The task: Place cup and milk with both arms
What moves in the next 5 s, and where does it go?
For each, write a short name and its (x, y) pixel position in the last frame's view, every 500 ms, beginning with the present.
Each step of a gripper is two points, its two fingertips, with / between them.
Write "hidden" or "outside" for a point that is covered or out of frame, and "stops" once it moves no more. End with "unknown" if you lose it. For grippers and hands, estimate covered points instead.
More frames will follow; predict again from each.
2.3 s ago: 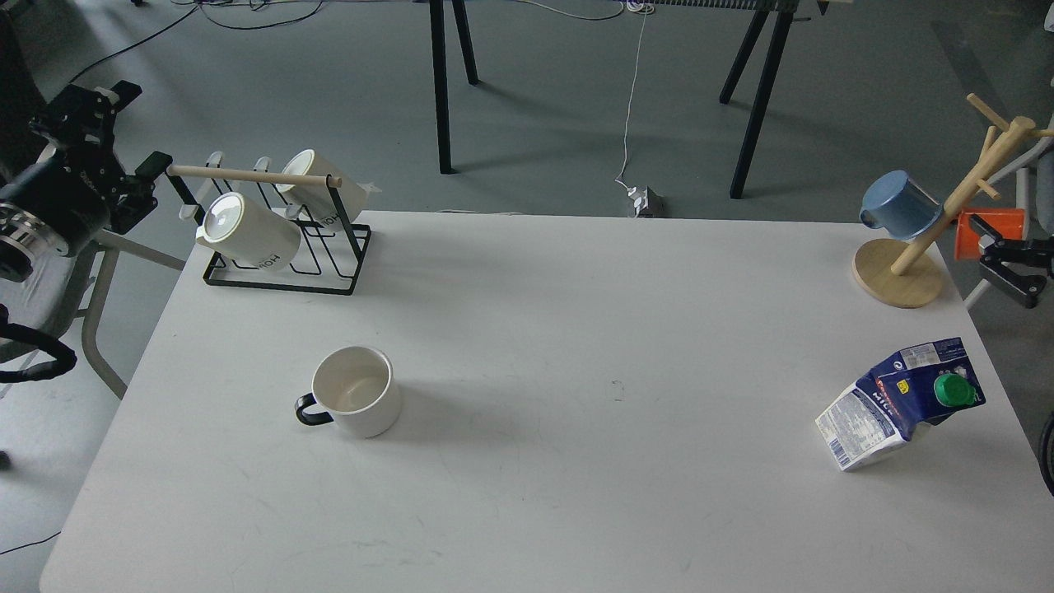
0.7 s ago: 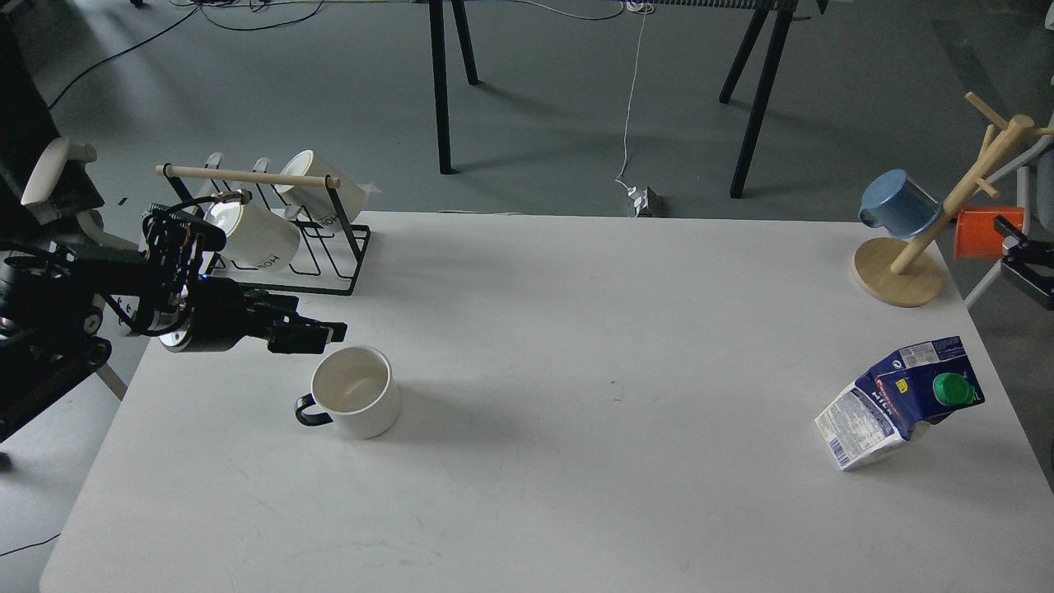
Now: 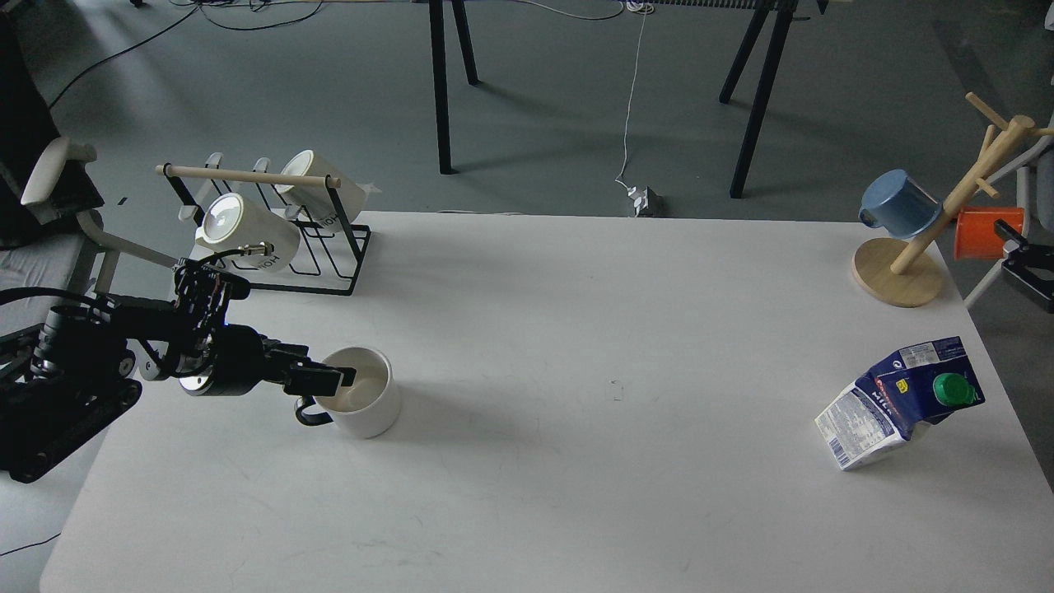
white mug with black handle: (352, 392) (359, 390) (367, 386) (424, 369) (527, 336) (560, 395) (556, 406) stops
robot's left gripper: (336, 397)/(292, 378) (339, 388)/(321, 380) (334, 374)/(334, 374) (334, 347)/(334, 347) (488, 318)/(488, 318) (529, 379)/(527, 378) (534, 391)/(509, 374) (500, 280)/(468, 288) (318, 130)/(311, 173) (322, 163)/(314, 205) (312, 184)/(303, 226)
robot's right gripper: outside/(979, 223) outside/(980, 227) outside/(983, 228) outside/(982, 232) outside/(1021, 227) outside/(1029, 226) outside/(1026, 230) outside outside (1035, 451)/(969, 485) (964, 451)/(906, 489)

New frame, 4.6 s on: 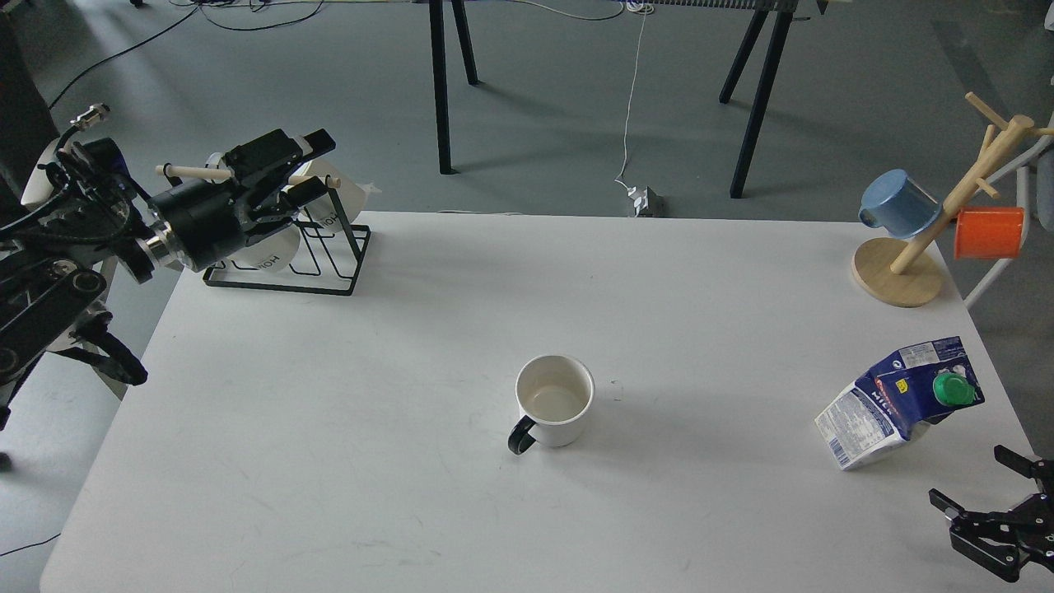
blue and white milk carton: (896, 402) (896, 402) (896, 402) (896, 402) (888, 397) (871, 392) (849, 358) (737, 357) (678, 362) (647, 375) (638, 370)
robot's left gripper: (317, 172)/(309, 214) (312, 185)/(303, 227) (311, 192)/(303, 234) (306, 195)/(297, 237) (302, 203)/(293, 245) (301, 207)/(291, 250) (300, 213)/(291, 255) (298, 227)/(288, 268) stops
robot's right gripper: (980, 454)/(921, 491) (961, 442)/(903, 480) (941, 413)/(886, 455) (906, 409)/(856, 454) (893, 388)/(842, 429) (862, 394)/(843, 410) (842, 360)/(823, 376) (722, 347)/(706, 366) (673, 364)/(659, 384) (638, 374)/(619, 405) (662, 370)/(627, 428)

